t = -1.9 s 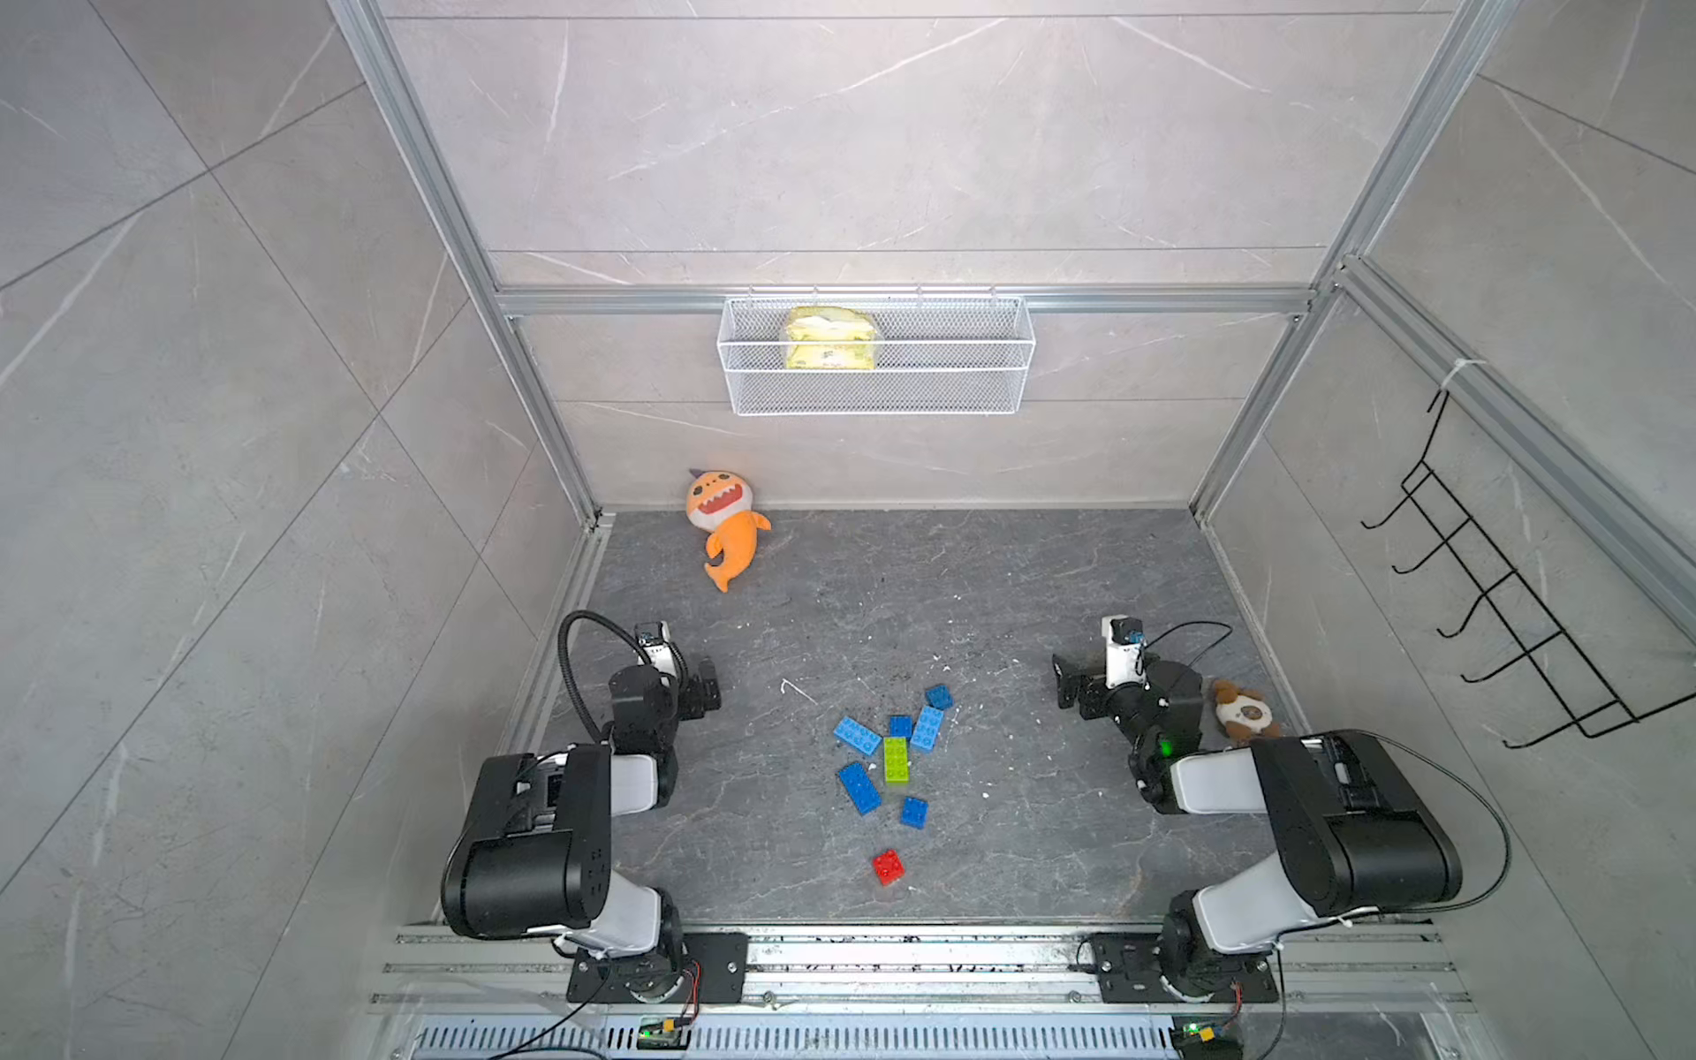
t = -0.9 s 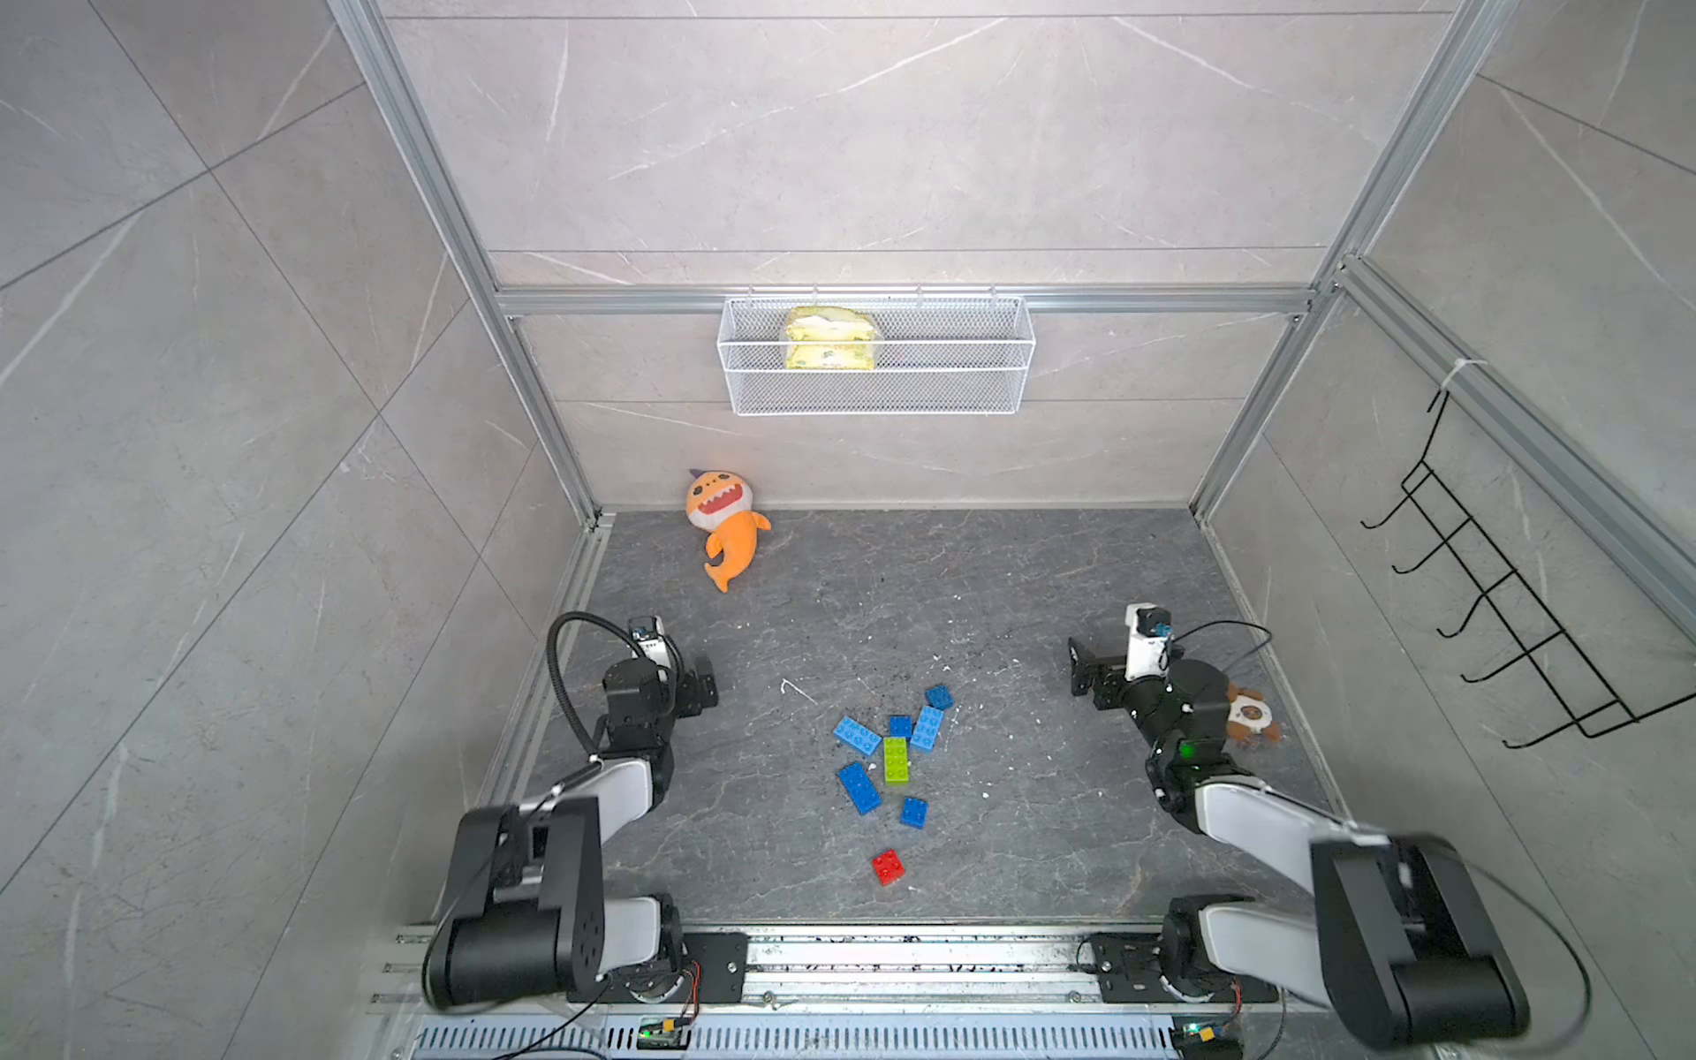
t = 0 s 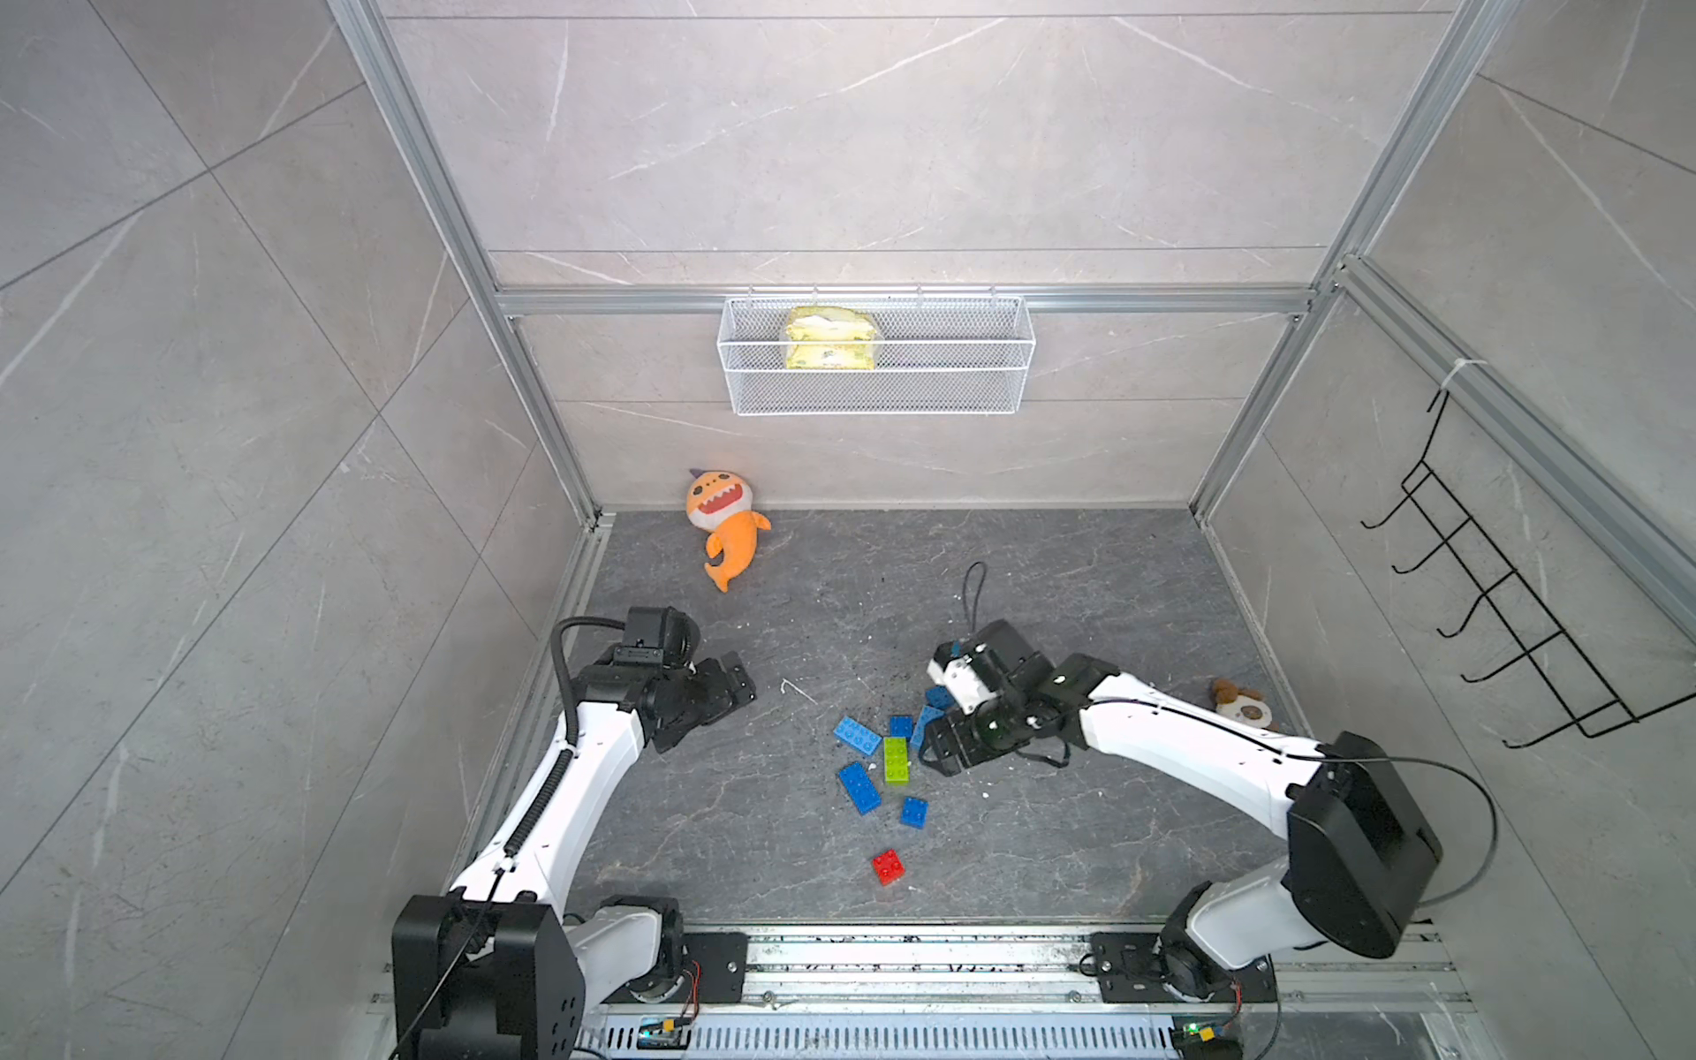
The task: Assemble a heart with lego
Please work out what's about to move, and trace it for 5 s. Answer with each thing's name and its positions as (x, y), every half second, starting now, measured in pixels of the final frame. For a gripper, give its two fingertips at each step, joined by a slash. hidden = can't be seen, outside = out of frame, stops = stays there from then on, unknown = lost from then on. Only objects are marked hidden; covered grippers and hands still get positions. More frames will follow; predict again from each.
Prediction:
lime green brick: (896, 761) hidden hidden hidden hidden hidden hidden (909, 705) (906, 708) (894, 708) (888, 708)
robot's right gripper: (922, 758)/(967, 741) (879, 768)/(917, 747) (878, 776)/(915, 757) (884, 767)/(915, 754) (883, 763)/(909, 754) (881, 757)/(902, 749) (904, 712)/(922, 706) (898, 684)/(917, 680) (899, 702)/(917, 704) (883, 702)/(901, 707) (876, 704)/(895, 704)

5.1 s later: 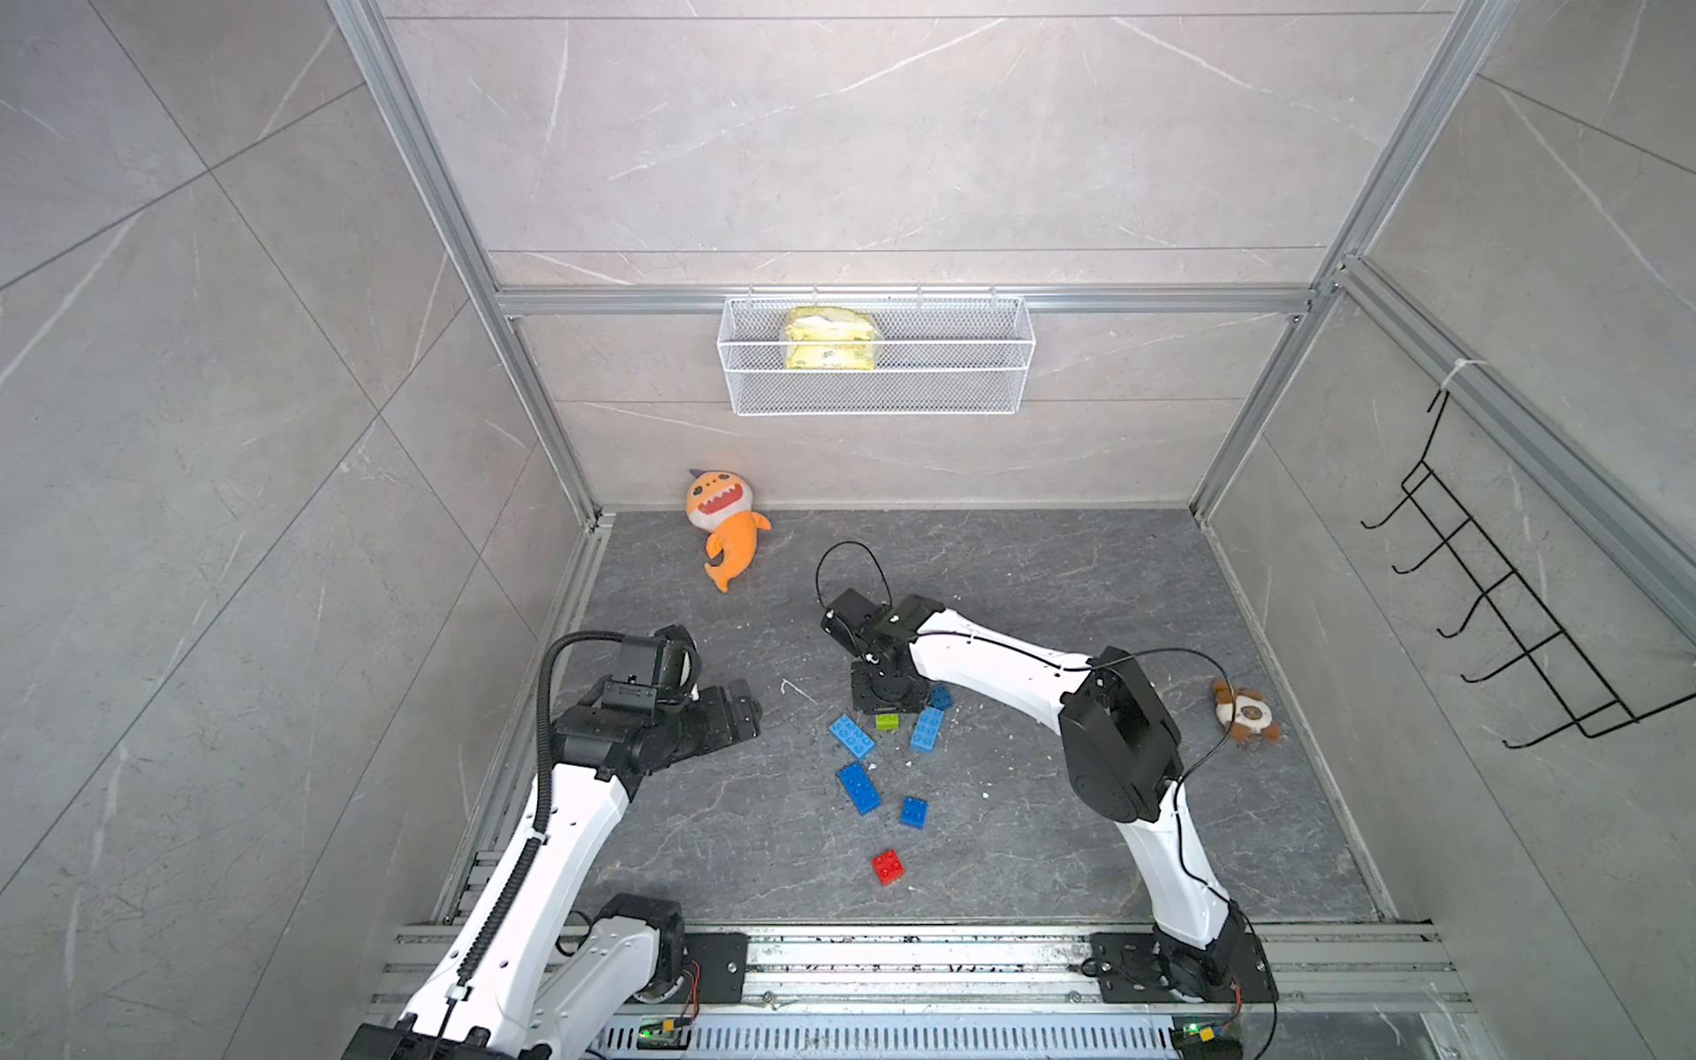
small blue square brick: hidden (906, 705) (897, 705) (887, 705) (876, 705) (859, 708) (859, 708) hidden hidden hidden hidden
robot's right gripper: (877, 705)/(896, 703) (896, 687)/(915, 683) (915, 700)/(934, 700) (893, 688)/(911, 691) (848, 690)/(866, 691) (862, 684)/(880, 682) (849, 684)/(868, 677) (853, 695)/(871, 688) (851, 700)/(869, 695) (857, 707)/(875, 703) (874, 701)/(892, 697)

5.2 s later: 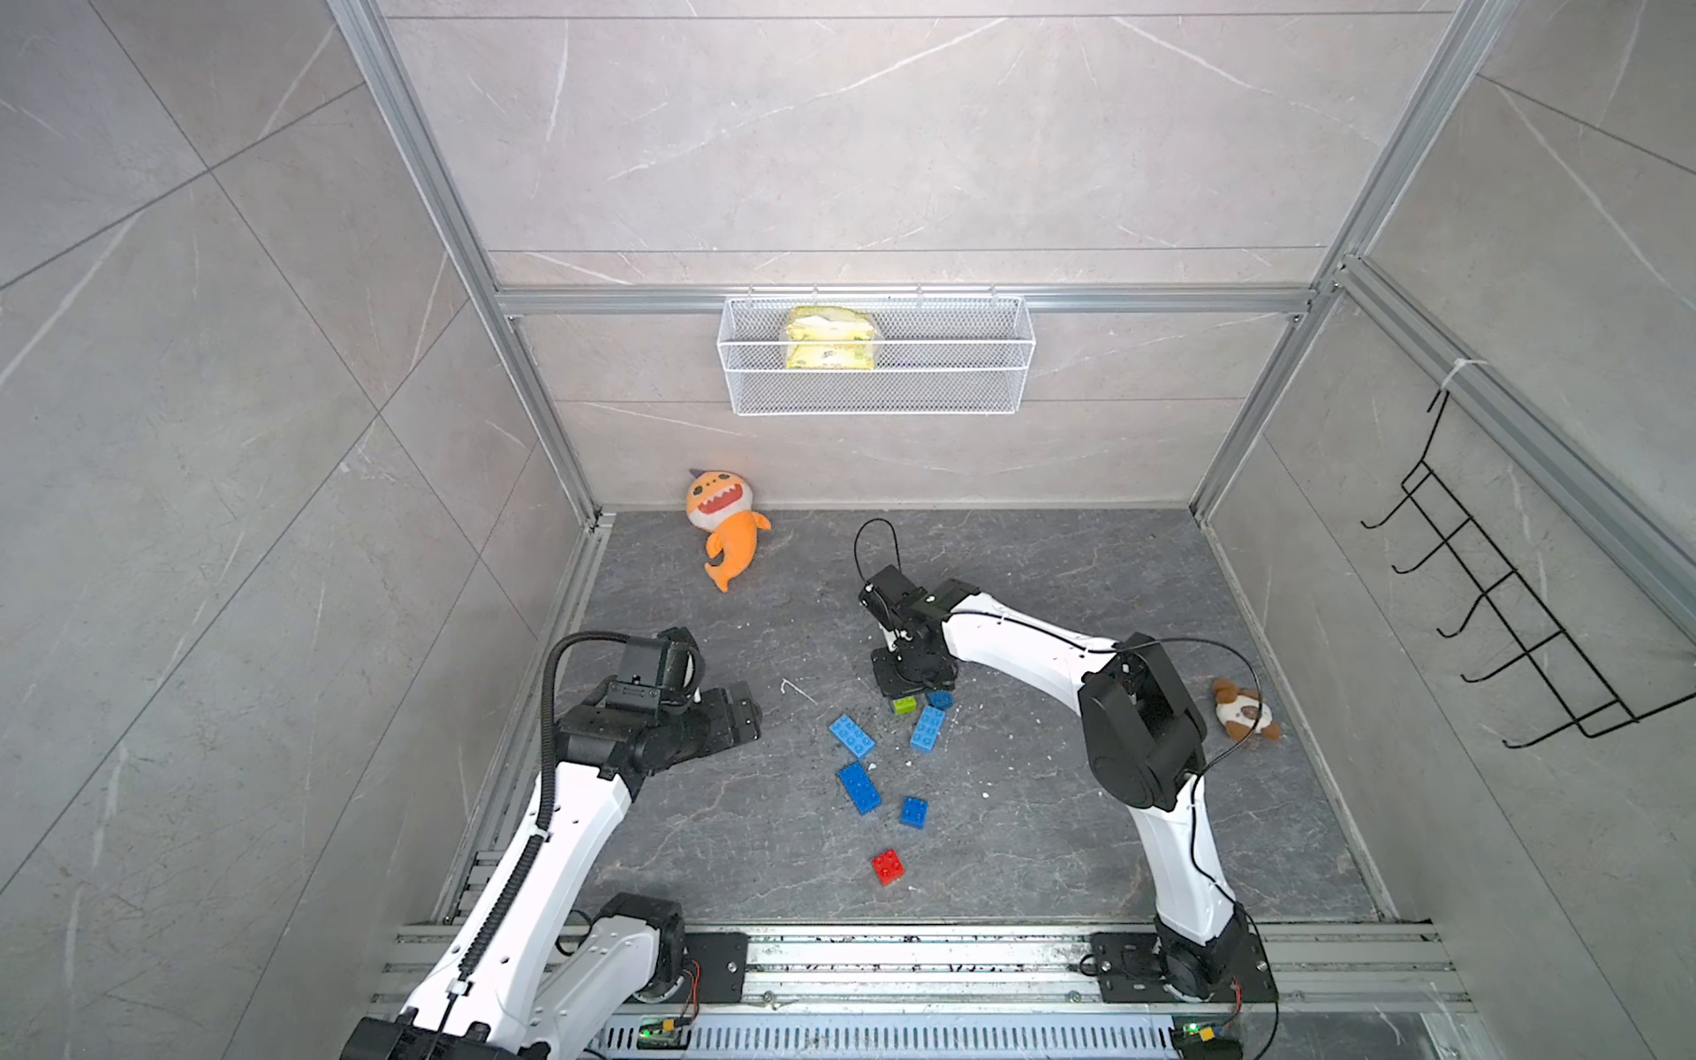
long light blue brick: (928, 726) (928, 726) (928, 726) (930, 728) (938, 734) (936, 727) (903, 703) stops
robot's left gripper: (692, 736)/(758, 713) (692, 738)/(758, 715) (694, 739)/(761, 718) (695, 739)/(762, 719) (694, 739)/(762, 719) (699, 742)/(766, 722) (743, 713)/(803, 692) (771, 699)/(829, 680) (769, 714)/(827, 695) stops
robot's right gripper: (890, 693)/(908, 689) (876, 718)/(913, 705) (925, 743)/(966, 735) (905, 723)/(940, 722) (926, 729)/(951, 725) (926, 727)/(944, 723) (894, 688)/(912, 683) (883, 696)/(901, 690) stops

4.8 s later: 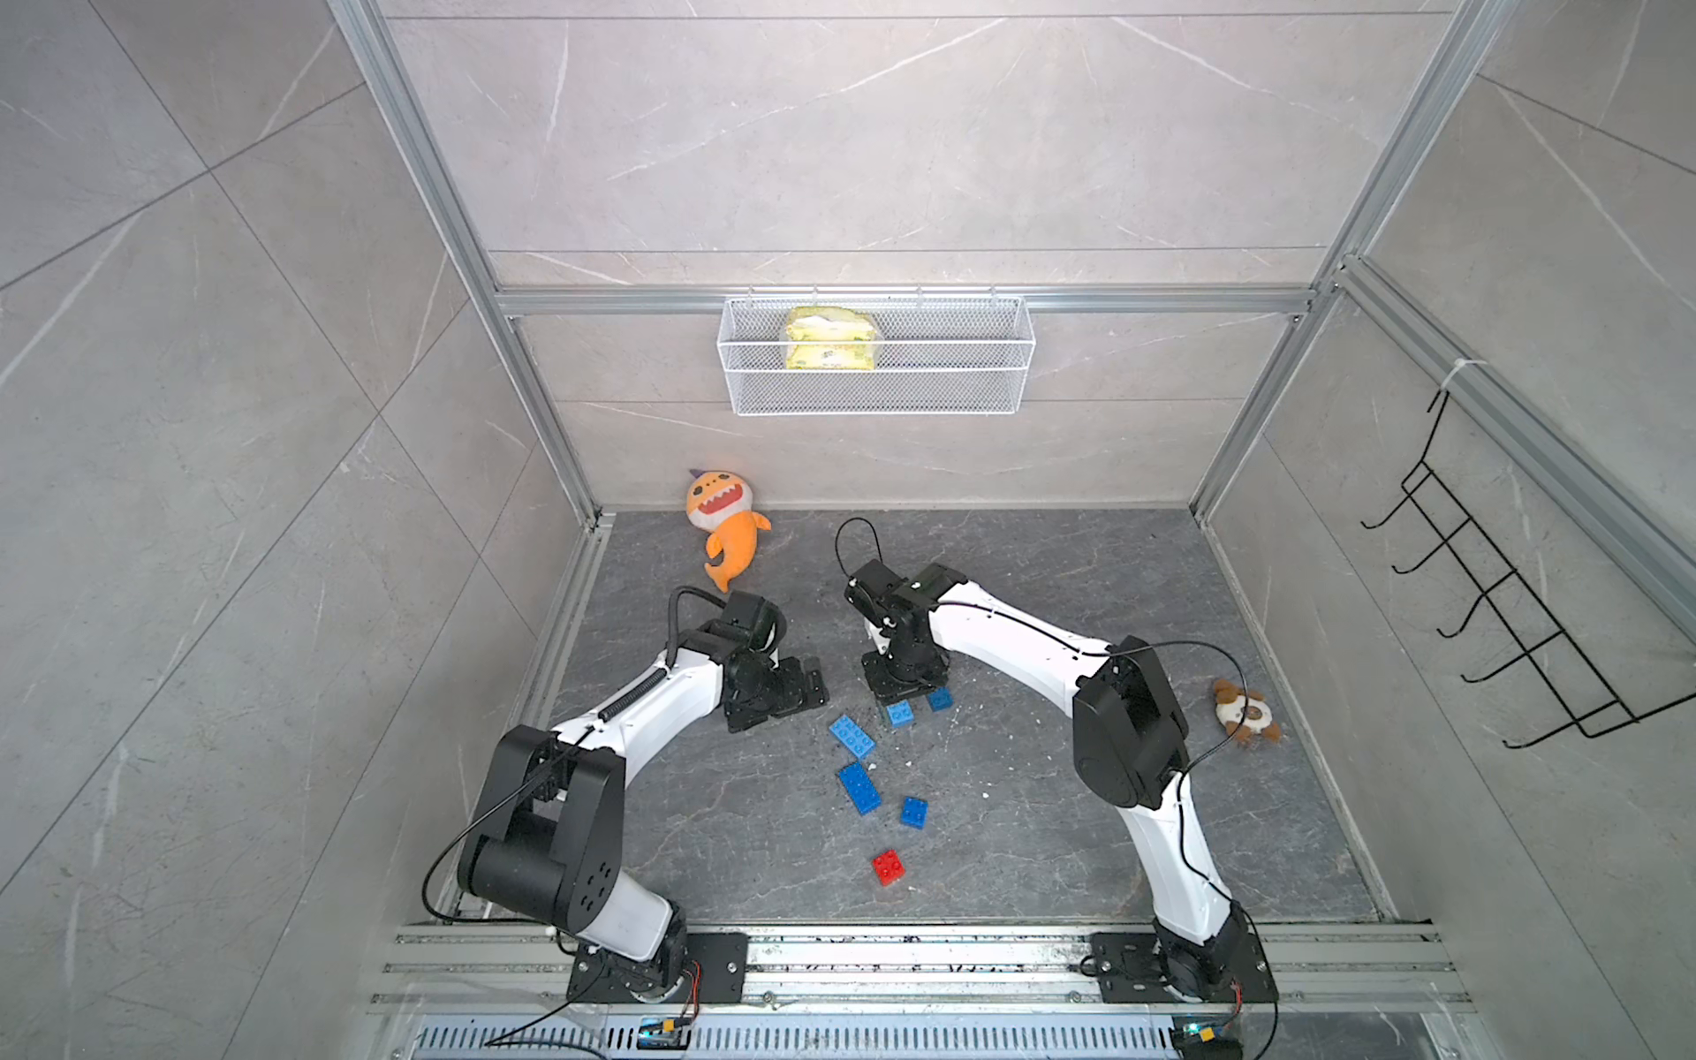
robot's left gripper: (769, 715)/(827, 697) (767, 714)/(826, 695) (767, 714)/(825, 695) (771, 708)/(829, 685) (775, 714)/(833, 691) (801, 715)/(838, 698) (855, 684)/(865, 678) (875, 668)/(885, 662) (846, 677)/(853, 673) (891, 728)/(897, 725) (889, 734)/(895, 731)
robot's right gripper: (887, 703)/(906, 697) (883, 700)/(902, 693) (879, 695)/(915, 681) (878, 676)/(896, 669) (877, 690)/(894, 683) (898, 670)/(916, 665) (914, 719)/(931, 715) (893, 721)/(910, 718) (877, 641)/(885, 640) (875, 683)/(882, 682) (900, 705)/(907, 704)

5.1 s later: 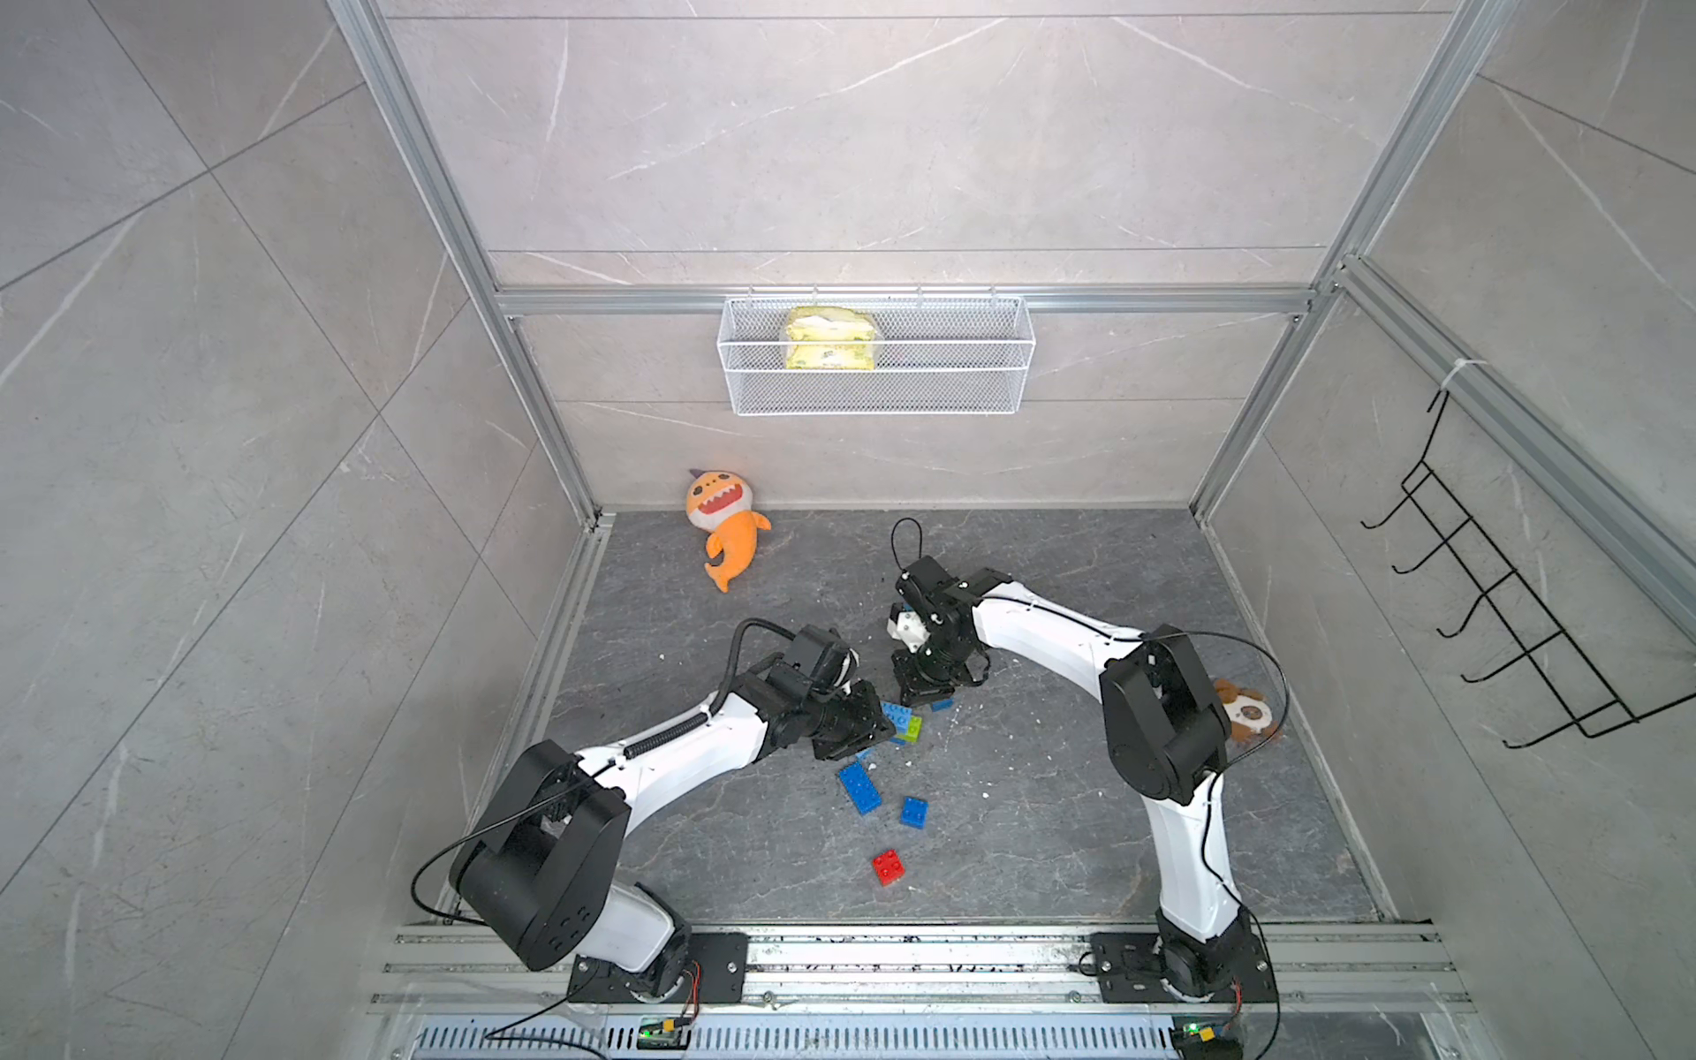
robot's left gripper: (888, 733)/(894, 730) (872, 730)/(886, 722) (855, 730)/(876, 715) (856, 725)/(876, 710) (855, 726)/(875, 711) (854, 725)/(874, 711) (847, 715)/(866, 700) stops
robot's right gripper: (903, 705)/(910, 704) (925, 711)/(935, 709) (932, 691)/(959, 679) (925, 693)/(949, 681) (927, 698)/(949, 687) (933, 699)/(949, 691) (926, 713)/(940, 700) (918, 733)/(930, 718) stops

